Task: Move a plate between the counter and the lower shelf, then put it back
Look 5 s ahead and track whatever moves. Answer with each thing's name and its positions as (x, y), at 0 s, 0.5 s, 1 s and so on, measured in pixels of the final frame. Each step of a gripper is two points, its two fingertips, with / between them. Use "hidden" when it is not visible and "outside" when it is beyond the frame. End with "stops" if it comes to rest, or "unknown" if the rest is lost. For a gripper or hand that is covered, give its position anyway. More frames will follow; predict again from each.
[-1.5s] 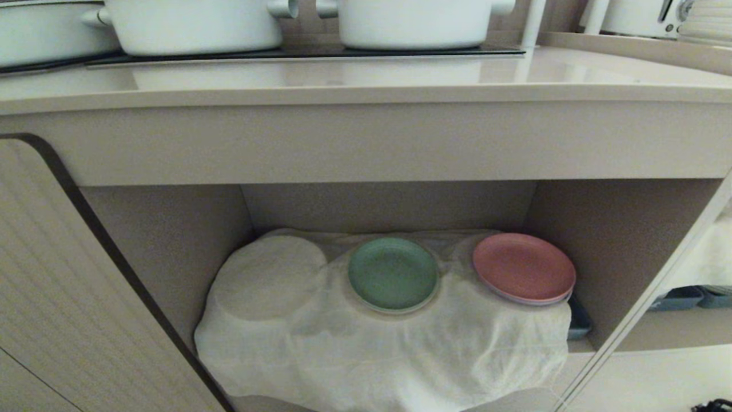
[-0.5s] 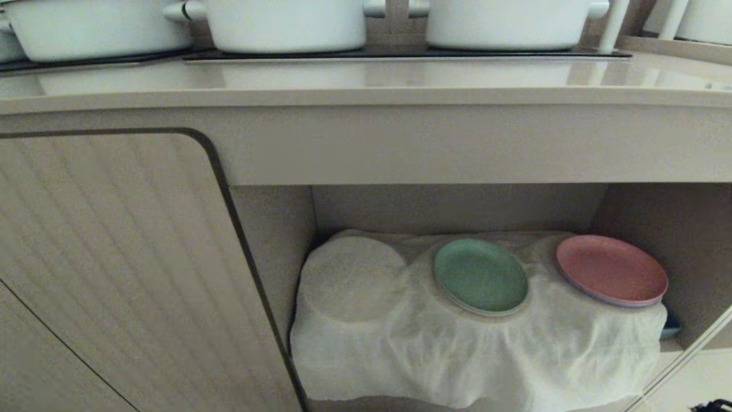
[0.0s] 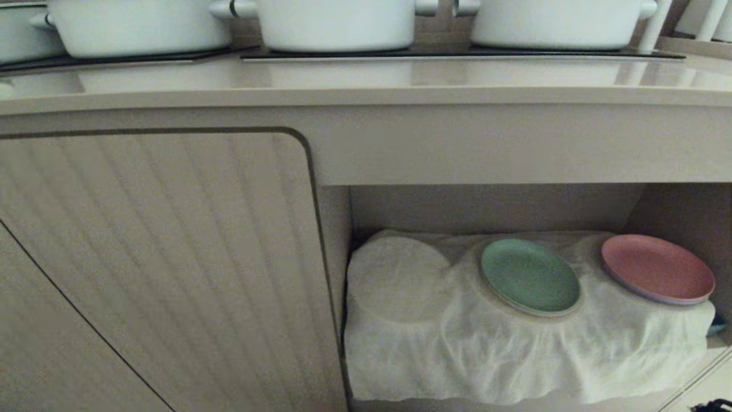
blue plate: hidden hidden hidden hidden hidden hidden hidden hidden (524, 411) (513, 402) (494, 381)
robot's right gripper: outside outside outside outside outside outside outside outside outside outside (554, 396)/(557, 397)

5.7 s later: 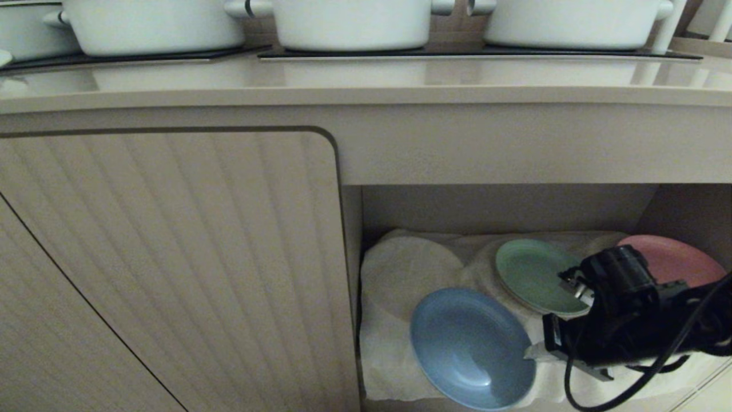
blue plate: (474, 348) (461, 326) (450, 312) (444, 299) (437, 286) (433, 281) (431, 280) stops
robot's right gripper: (528, 357)/(530, 358) (512, 336)/(514, 337) (499, 322)/(501, 323) (491, 310)/(493, 311) (483, 297)/(485, 298) (475, 290)/(477, 291) (472, 290)/(474, 292) stops

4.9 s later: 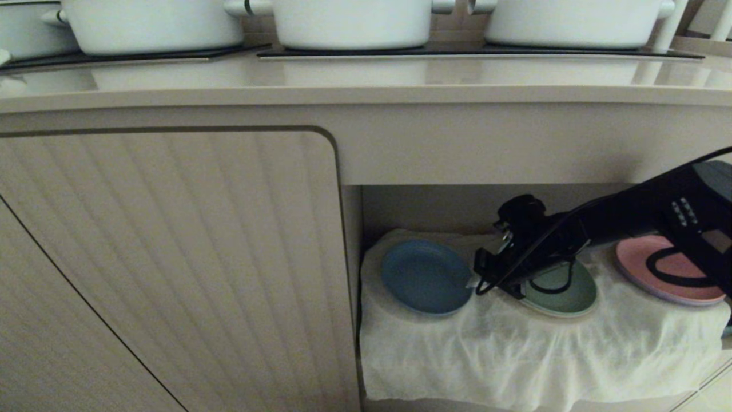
robot's right gripper: (469, 287)/(471, 288) (470, 289)/(472, 290) (468, 286)/(471, 287) (468, 286)/(470, 287) (469, 286)/(471, 288) (469, 286)/(472, 288) (469, 288)/(472, 289) (470, 289)/(472, 290) (460, 284)/(482, 295) (457, 285)/(491, 302) (463, 293)/(504, 313)

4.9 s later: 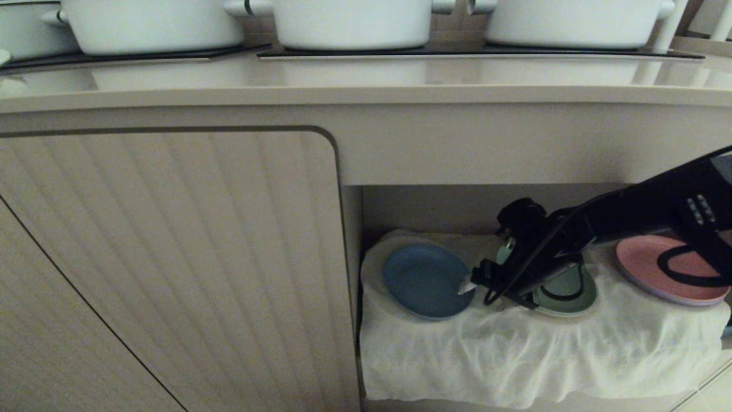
robot's right gripper: (462, 292)/(502, 311) (472, 301)/(517, 322) (484, 317)/(534, 338) (511, 339)/(536, 350) (545, 371)/(547, 372) (578, 383)/(580, 384) (621, 384)/(624, 385) (685, 391)/(688, 392) outside outside outside

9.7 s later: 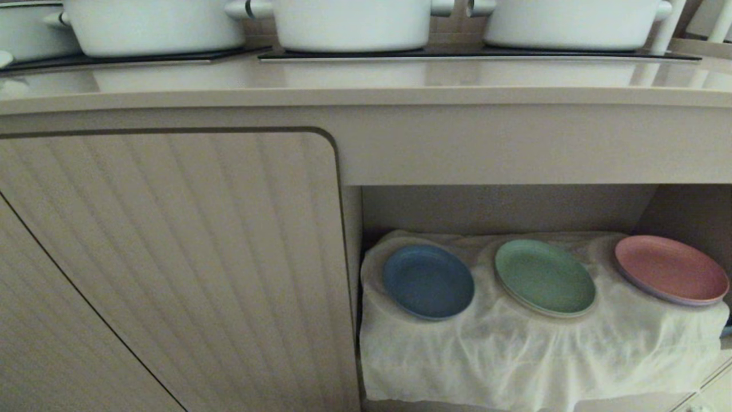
robot's right gripper: outside outside (592, 394)/(593, 393) (550, 356)/(552, 356) (523, 338)/(524, 338) (505, 328)/(506, 328) (496, 314)/(497, 314) (496, 307)/(497, 307) (496, 307)/(497, 307) (492, 308)/(501, 309) (481, 303)/(505, 306)

